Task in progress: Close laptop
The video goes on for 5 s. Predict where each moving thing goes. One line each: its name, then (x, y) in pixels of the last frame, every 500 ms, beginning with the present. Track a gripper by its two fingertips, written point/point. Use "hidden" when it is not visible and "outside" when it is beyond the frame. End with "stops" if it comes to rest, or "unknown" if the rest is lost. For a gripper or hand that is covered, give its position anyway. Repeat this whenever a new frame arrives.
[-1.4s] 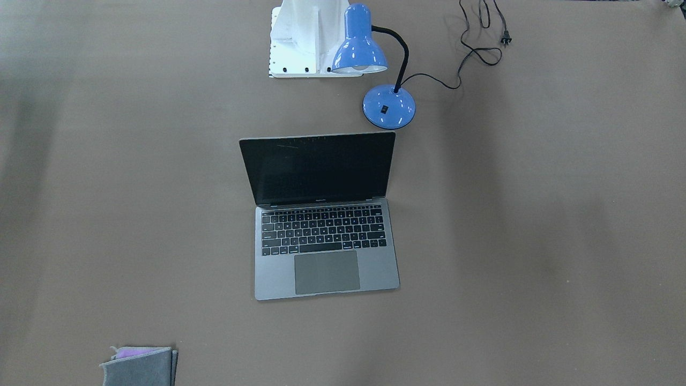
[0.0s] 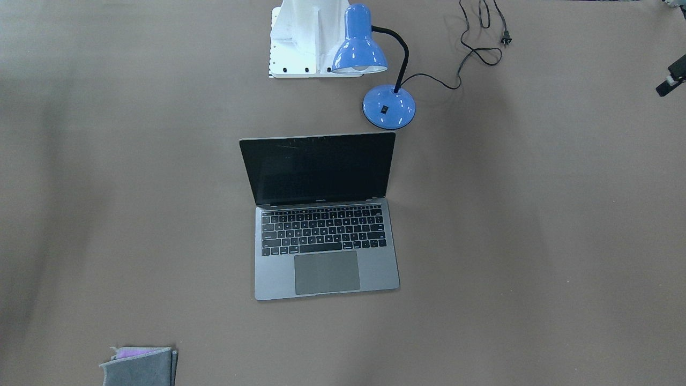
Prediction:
grey laptop: (323, 213) (323, 213) (323, 213) (323, 213) (323, 213) (323, 213) (323, 214) (323, 218) (324, 230) (325, 242) (325, 246)
robot's left gripper: (660, 99)/(628, 97) (545, 99)/(513, 98) (446, 106)/(427, 107) (401, 113)/(401, 113) (392, 116)/(392, 116) (383, 119)/(383, 119) (378, 132)/(378, 132) (374, 140)/(374, 140) (372, 151)/(372, 151) (377, 184)/(377, 184) (378, 227)/(378, 227)
robot's right gripper: (19, 108)/outside (144, 103)/(99, 112) (212, 104)/(196, 107) (226, 115)/(226, 115) (234, 124)/(234, 124) (239, 127)/(239, 127) (247, 133)/(247, 133) (258, 149)/(258, 149) (260, 165)/(260, 165) (262, 188)/(262, 188) (264, 219)/(264, 219)

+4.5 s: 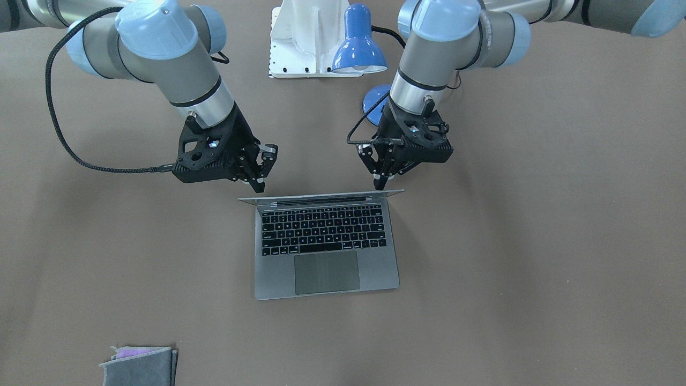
robot's left gripper: (377, 187)/(377, 187) (378, 228)/(378, 228) (380, 250)/(380, 250) (385, 266)/(385, 266) (385, 280)/(385, 280) (387, 275)/(387, 275) (475, 207)/(475, 207) (623, 136)/(623, 136) (685, 105)/(685, 105) (685, 93)/(685, 93) outside/(683, 89)
robot's right gripper: (262, 189)/(262, 189) (265, 221)/(265, 221) (273, 258)/(273, 258) (275, 277)/(275, 277) (272, 280)/(272, 280) (266, 277)/(266, 277) (127, 257)/(127, 257) outside outside outside outside

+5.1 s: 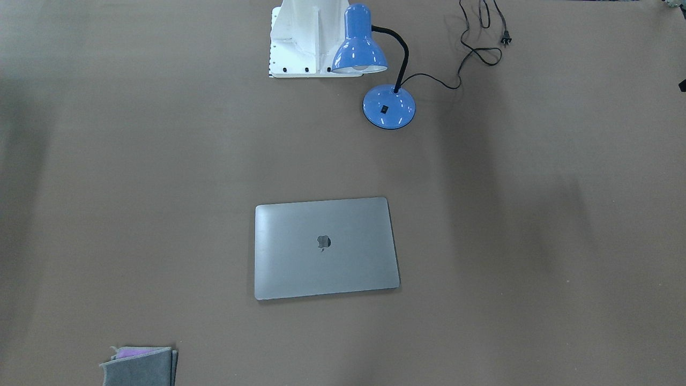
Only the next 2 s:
robot's left gripper: outside/(681, 89) outside/(684, 80) outside outside outside

